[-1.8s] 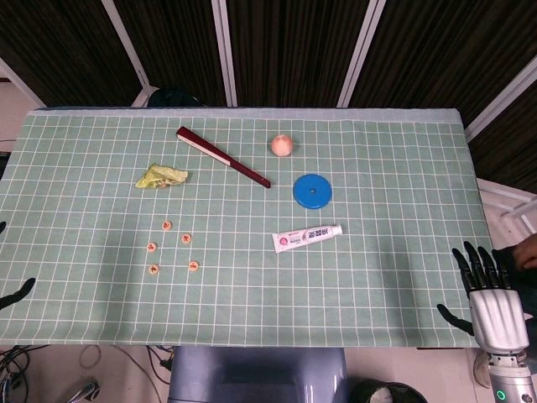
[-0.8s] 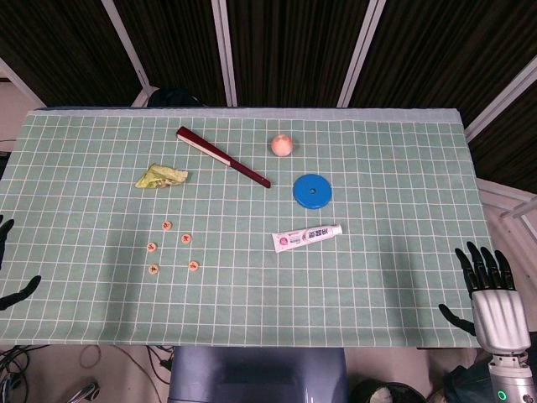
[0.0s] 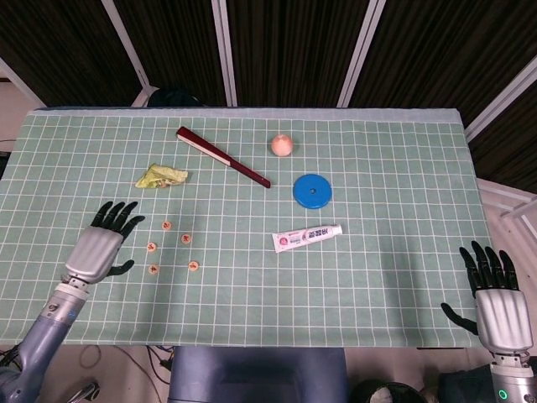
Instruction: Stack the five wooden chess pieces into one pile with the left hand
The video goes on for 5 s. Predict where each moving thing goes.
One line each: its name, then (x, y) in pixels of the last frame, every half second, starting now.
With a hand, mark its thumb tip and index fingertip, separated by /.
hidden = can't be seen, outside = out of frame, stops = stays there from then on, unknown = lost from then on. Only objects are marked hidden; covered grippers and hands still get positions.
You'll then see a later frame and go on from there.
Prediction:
round wooden chess piece: (194, 265) (194, 265) (194, 265) (194, 265) (194, 265) (193, 264) (189, 253) (185, 241) stops
left robot hand: (133, 262)/(144, 217) (169, 271)/(181, 239) (186, 275)/(196, 254) (190, 273)/(198, 257) (191, 271)/(199, 257) (192, 270)/(198, 256) (188, 259)/(194, 245) (184, 246)/(190, 232) stops
right robot hand: (442, 304)/(461, 248) (445, 303)/(465, 246) (446, 302)/(466, 246) (447, 302)/(468, 245) stops

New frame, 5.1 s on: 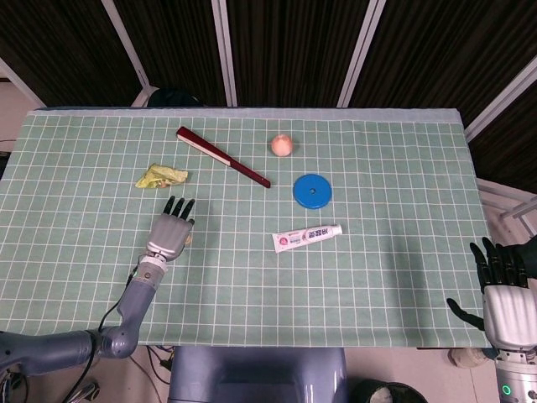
left robot hand: (183, 244)/(190, 229) (182, 243)/(190, 227) (182, 243)/(190, 227) (184, 244)/(194, 225) (177, 242)/(190, 218) (165, 232)/(170, 212) (166, 232)/(170, 214) (166, 232)/(171, 215) (168, 233)/(172, 218) (167, 233)/(172, 218) (169, 231)/(175, 215)

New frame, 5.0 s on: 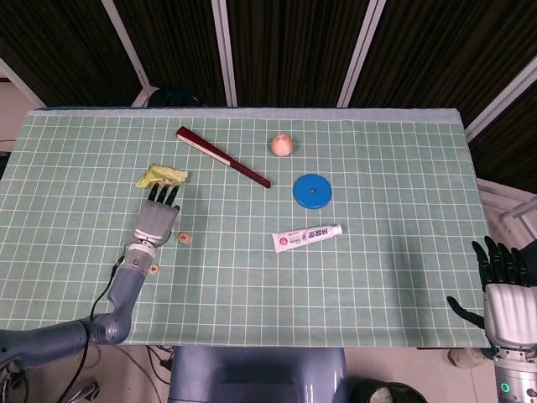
left robot hand: (169, 231)/(175, 215) (175, 237)/(183, 220) (178, 239)/(187, 224) (181, 241)/(189, 226) (183, 242)/(192, 227) (183, 242)/(192, 227) (183, 242)/(193, 225) (183, 243)/(195, 224) (172, 243)/(180, 221) (156, 250)/(161, 232) (153, 255)/(158, 238)

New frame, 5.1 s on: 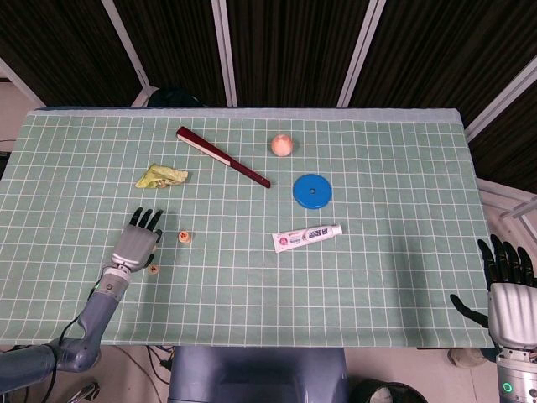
round wooden chess piece: (152, 247) (152, 247) (154, 247) (155, 247) (157, 247) (156, 239) (172, 234) hidden hidden hidden hidden
left robot hand: (153, 255)/(158, 239) (150, 253)/(155, 238) (150, 253)/(156, 238) (153, 253)/(159, 238) (155, 253)/(161, 238) (155, 245)/(160, 231) (170, 239)/(176, 222) (180, 239)/(188, 223) stops

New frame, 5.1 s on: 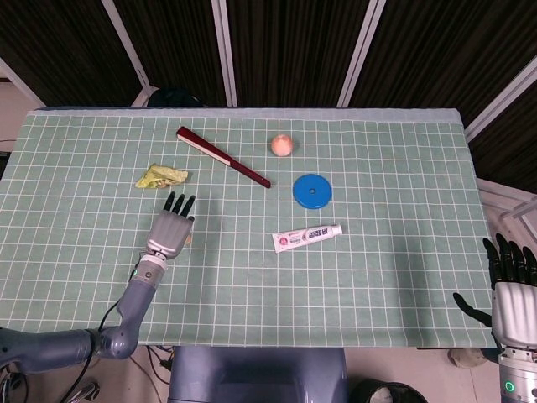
round wooden chess piece: hidden hidden hidden (154, 269) (154, 269) (154, 269) (153, 269) (149, 267) (153, 251) (167, 236) (177, 232)
left robot hand: (181, 240)/(190, 224) (181, 240)/(190, 223) (173, 243)/(183, 222) (152, 256)/(156, 239) (143, 275)/(148, 259) (151, 275)/(156, 260) (152, 275)/(157, 261) (149, 273)/(154, 259) (153, 257)/(157, 244) (168, 242)/(172, 227) (177, 238)/(182, 222)

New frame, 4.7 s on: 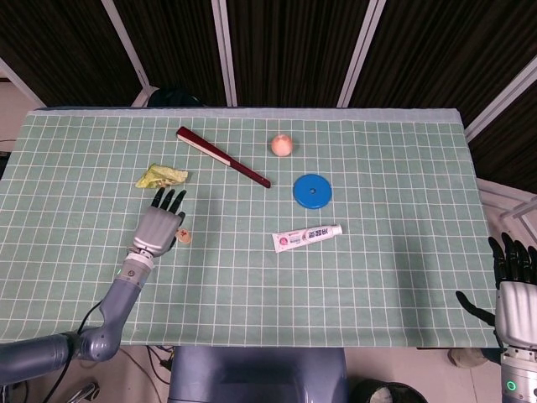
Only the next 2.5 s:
left robot hand: (175, 238)/(180, 222) (178, 238)/(184, 222) (179, 238)/(186, 222) (180, 239)/(189, 222) (180, 239)/(191, 218) (145, 242)/(152, 205)
right robot hand: (457, 292)/(490, 238) (457, 292)/(490, 238) (457, 292)/(490, 238) (457, 292)/(490, 238) (458, 292)/(491, 238) (450, 295)/(476, 240)

